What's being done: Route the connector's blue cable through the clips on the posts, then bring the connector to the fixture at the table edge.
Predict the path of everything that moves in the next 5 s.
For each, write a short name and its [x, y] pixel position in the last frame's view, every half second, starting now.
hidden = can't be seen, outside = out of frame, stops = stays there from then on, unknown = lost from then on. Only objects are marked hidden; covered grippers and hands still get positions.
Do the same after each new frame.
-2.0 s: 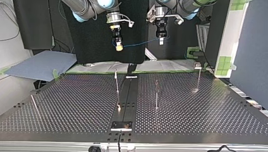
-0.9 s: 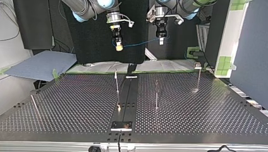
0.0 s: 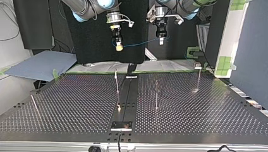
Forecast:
blue cable with connector: [140, 44] [140, 44] [140, 44] [140, 44] [140, 44] [140, 44] [140, 44] [140, 44] [140, 43] [140, 38] [140, 34]
robot's left gripper: [161, 44] [161, 44] [161, 44] [161, 44] [161, 44] [161, 44] [161, 44] [161, 44] [161, 44] [164, 35] [165, 30]
robot's right gripper: [120, 48] [120, 48] [120, 48] [120, 48] [120, 48] [120, 48] [120, 48] [120, 48] [120, 48] [119, 44] [118, 42]

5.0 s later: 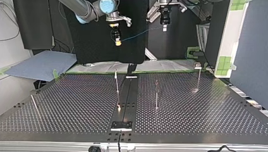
blue cable with connector: [140, 34] [140, 42] [139, 51] [137, 59] [137, 66] [137, 72] [138, 75] [139, 77] [140, 79] [140, 79] [138, 84]
robot's left gripper: [165, 30] [162, 40] [165, 48] [166, 58] [168, 71] [171, 78] [171, 78] [172, 84] [174, 87] [173, 90] [175, 96]
robot's right gripper: [118, 42] [120, 49] [116, 58] [109, 65] [105, 71] [106, 77] [107, 80] [109, 80] [109, 81] [108, 82] [104, 85]

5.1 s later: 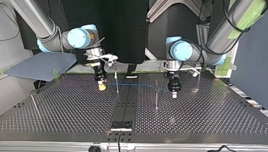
robot's left gripper: [175, 97] [176, 98] [173, 97] [171, 93] [167, 89] [165, 83] [165, 81] [162, 80] [162, 80] [161, 79] [153, 80]

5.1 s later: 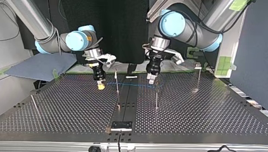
blue cable with connector: [135, 85] [135, 85] [135, 85] [135, 85] [135, 84] [135, 84] [135, 84] [135, 84] [135, 84] [135, 84] [135, 78]
robot's left gripper: [150, 81] [138, 78] [135, 74] [140, 80] [147, 84] [144, 89] [146, 91] [146, 91] [146, 92] [146, 90] [142, 84]
robot's right gripper: [103, 85] [103, 85] [103, 85] [104, 85] [104, 85] [104, 84] [104, 84] [104, 84] [104, 84] [104, 83] [104, 78]

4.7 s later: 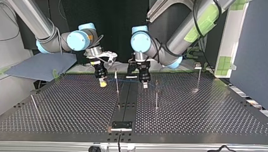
blue cable with connector: [135, 81] [135, 75] [134, 71] [133, 68] [132, 66] [131, 65] [130, 65] [129, 66] [128, 67] [126, 69] [126, 69]
robot's left gripper: [146, 87] [138, 80] [136, 73] [136, 70] [133, 67] [133, 66] [132, 66] [130, 68] [128, 69] [127, 70] [126, 72]
robot's right gripper: [104, 82] [103, 76] [102, 70] [100, 67] [98, 65] [96, 63] [95, 64] [93, 64] [90, 66] [86, 67] [85, 68]

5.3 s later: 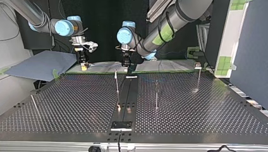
blue cable with connector: [126, 69] [126, 72] [125, 74] [125, 76] [124, 78] [124, 78] [124, 78] [124, 77] [124, 75] [124, 73] [124, 71]
robot's left gripper: [126, 71] [126, 74] [127, 78] [128, 81] [129, 84] [128, 82] [126, 80] [121, 78] [125, 75] [124, 72] [120, 67]
robot's right gripper: [85, 68] [85, 68] [83, 69] stops

